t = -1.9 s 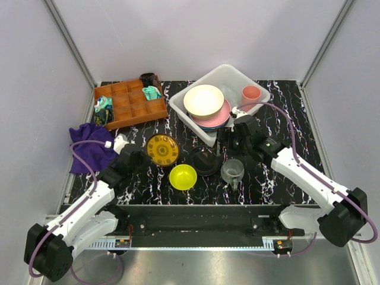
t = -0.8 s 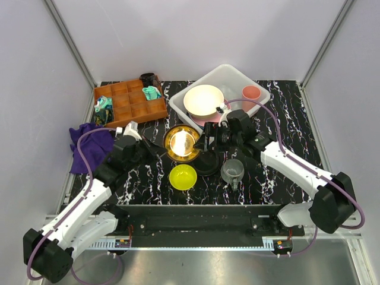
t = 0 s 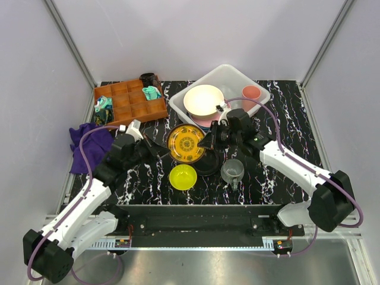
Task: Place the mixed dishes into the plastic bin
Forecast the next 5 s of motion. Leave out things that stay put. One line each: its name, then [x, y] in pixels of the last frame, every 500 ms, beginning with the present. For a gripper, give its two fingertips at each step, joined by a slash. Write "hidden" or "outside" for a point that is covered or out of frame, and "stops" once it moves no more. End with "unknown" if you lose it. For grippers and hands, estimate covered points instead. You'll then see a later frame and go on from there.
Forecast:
yellow patterned plate: [186, 144] [189, 141] [195, 122] [201, 103] [204, 97] [205, 101] [206, 102] [207, 103] [205, 104] stops
robot's left gripper: [170, 150]/[170, 150] [167, 152]/[175, 146] [165, 153]/[174, 147] [164, 153]/[174, 147] [165, 156]/[175, 150] [165, 157]/[175, 151] [165, 157]/[175, 151] [165, 158]/[175, 152] [165, 159]/[175, 152] [168, 161]/[179, 157] [178, 158]/[190, 155]
robot's right gripper: [200, 145]/[201, 145] [203, 142]/[203, 142] [220, 113]/[220, 113] [215, 96]/[215, 96] [215, 101]/[215, 101] [216, 105]/[216, 105] [214, 104]/[218, 104] [210, 100]/[221, 102] [216, 99]/[230, 101] [224, 117]/[237, 120] [231, 128]/[244, 130]

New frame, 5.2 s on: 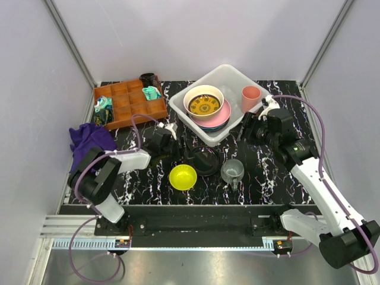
black plate: [204, 161] [204, 161] [206, 161] [189, 155] [181, 148] [175, 141] [183, 150] [186, 152] [189, 139] [195, 125] [202, 111]
robot's left gripper: [182, 158]/[194, 155] [189, 155]/[195, 154] [192, 156]/[192, 156] [176, 153]/[176, 153] [160, 148]/[160, 148] [158, 140]/[158, 140] [166, 147]/[166, 147] [170, 149]/[170, 149] [164, 153]/[176, 148] [160, 155]/[173, 150] [158, 167]/[172, 161]
robot's right gripper: [230, 131]/[244, 134] [231, 133]/[244, 136] [231, 135]/[244, 138] [231, 137]/[244, 140] [225, 139]/[239, 142] [216, 145]/[227, 148] [203, 146]/[212, 149] [200, 145]/[202, 146] [204, 139]/[204, 139] [216, 101]/[216, 101] [218, 95]/[218, 95]

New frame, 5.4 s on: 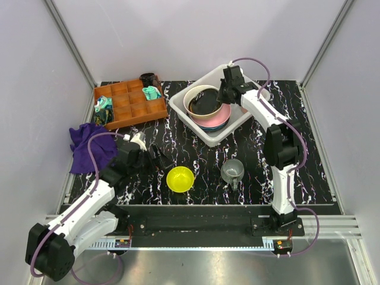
lime yellow bowl: [180, 179] [180, 179] [180, 179] [180, 179] [179, 176] [181, 169] [183, 160] [184, 158] [185, 159] [187, 161] [189, 162]
robot's left gripper: [158, 168]/[172, 162] [158, 168]/[172, 163] [157, 173]/[171, 168] [160, 177]/[173, 172] [169, 177]/[172, 175] [172, 174]/[172, 174] [175, 156]/[175, 156] [174, 159]/[174, 159] [174, 160]/[174, 160] [176, 163]/[176, 163] [180, 163]/[180, 163]
robot's right gripper: [219, 100]/[219, 100] [215, 98]/[222, 100] [217, 90]/[230, 92] [226, 96]/[240, 100] [229, 115]/[242, 119] [208, 141]/[222, 143] [199, 157]/[213, 157] [200, 158]/[213, 158] [201, 156]/[215, 156] [199, 158]/[213, 157] [196, 159]/[208, 158]

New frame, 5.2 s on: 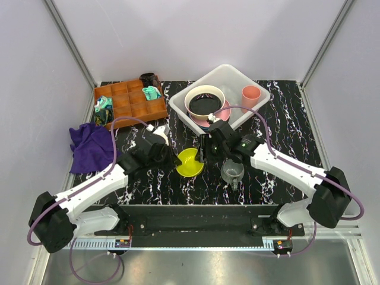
lime yellow bowl: [190, 163] [192, 161] [195, 141] [199, 112] [201, 107] [203, 102] stops
robot's left gripper: [181, 162]/[181, 162] [179, 160]/[185, 159] [167, 152]/[184, 149] [158, 161]/[175, 156] [157, 162]/[174, 158] [157, 164]/[174, 160] [157, 166]/[174, 161] [171, 165]/[189, 162] [178, 163]/[195, 160] [176, 166]/[193, 163] [173, 168]/[190, 164]
robot's right gripper: [196, 159]/[205, 158] [201, 160]/[203, 160] [200, 146]/[202, 146] [215, 103]/[216, 104] [213, 107]/[214, 107] [214, 103]/[217, 103] [207, 96]/[220, 98] [233, 99]/[247, 103] [244, 162]/[257, 167] [242, 170]/[254, 175] [238, 168]/[249, 173]

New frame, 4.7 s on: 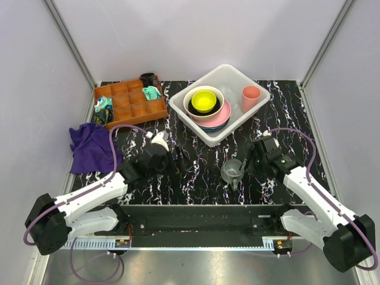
clear glass mug: [232, 172] [232, 172] [231, 172] [231, 172] [231, 170] [227, 169] [223, 169] [219, 171] [213, 174] stops
robot's left gripper: [175, 167]/[192, 164] [173, 169]/[189, 165] [172, 170]/[188, 166] [171, 172]/[187, 167] stops
robot's right gripper: [240, 169]/[252, 174] [238, 168]/[247, 171] [238, 169]/[244, 171] [235, 165]/[244, 167] [234, 162]/[243, 163] [229, 160]/[238, 161] [224, 158]/[233, 159] [218, 159]/[227, 160] [210, 164]/[218, 163] [212, 155]/[222, 154] [220, 166]/[231, 165]

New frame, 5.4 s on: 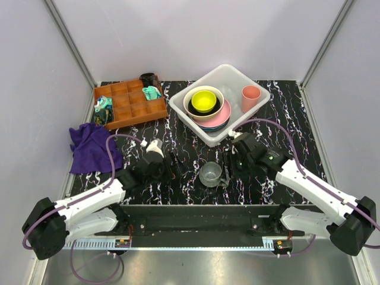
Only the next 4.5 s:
clear glass mug: [212, 175] [212, 175] [212, 175] [210, 173] [209, 172] [208, 171] [209, 170] [210, 170] [215, 170] [220, 171]
robot's right gripper: [222, 177]/[233, 175] [219, 181]/[231, 177] [216, 180]/[227, 177] [210, 182]/[221, 178] [211, 182]/[217, 180] [213, 184]/[218, 183] [213, 182]/[216, 182] [213, 182]/[217, 181] [220, 181]/[223, 180] [225, 179]/[228, 179]

